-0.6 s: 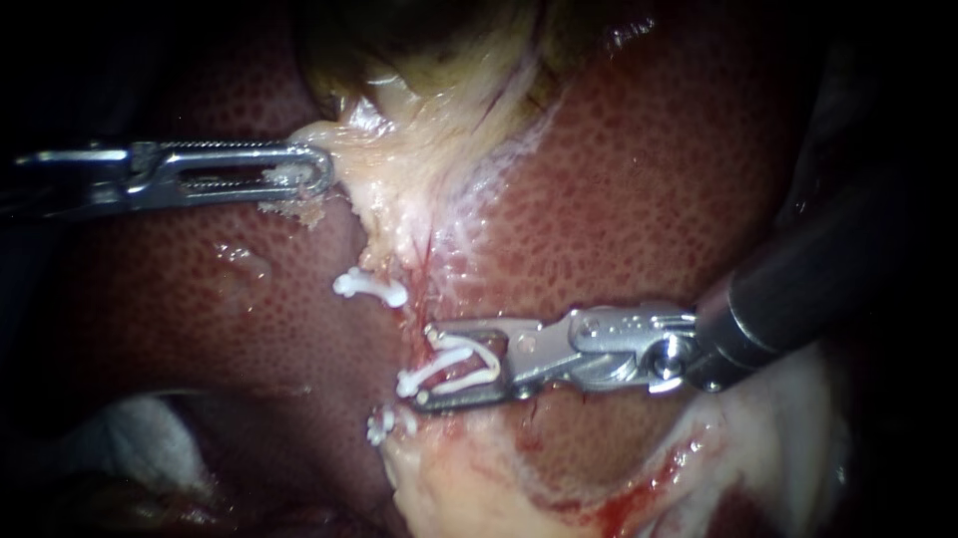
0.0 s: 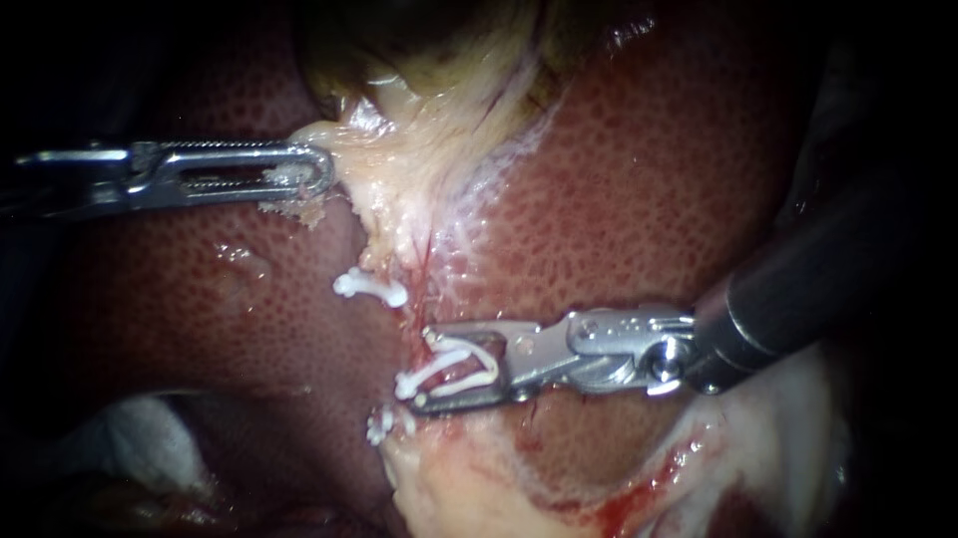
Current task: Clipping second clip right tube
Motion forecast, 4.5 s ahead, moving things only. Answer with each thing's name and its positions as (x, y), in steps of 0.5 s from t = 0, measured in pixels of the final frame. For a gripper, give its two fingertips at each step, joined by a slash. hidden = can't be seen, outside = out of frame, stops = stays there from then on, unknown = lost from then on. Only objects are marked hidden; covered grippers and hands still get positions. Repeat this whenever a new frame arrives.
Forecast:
white surgical clip: (460, 368) (477, 359) (495, 350) (496, 349) (472, 358) (460, 372) (466, 364) (462, 357) (444, 373) (434, 383)
bluish-white surgical clip: (431, 369) (440, 370) (448, 370) (453, 370) (452, 369) (442, 375) (443, 376) (450, 374) (446, 383) (440, 389)
right gripper: (424, 332)/(410, 407) (440, 323)/(428, 398) (456, 315)/(446, 390) (459, 313)/(447, 389) (443, 322)/(422, 396) (428, 339)/(413, 410) (437, 333)/(421, 403) (432, 328)/(418, 396) (410, 346)/(400, 413) (399, 358)/(390, 422)

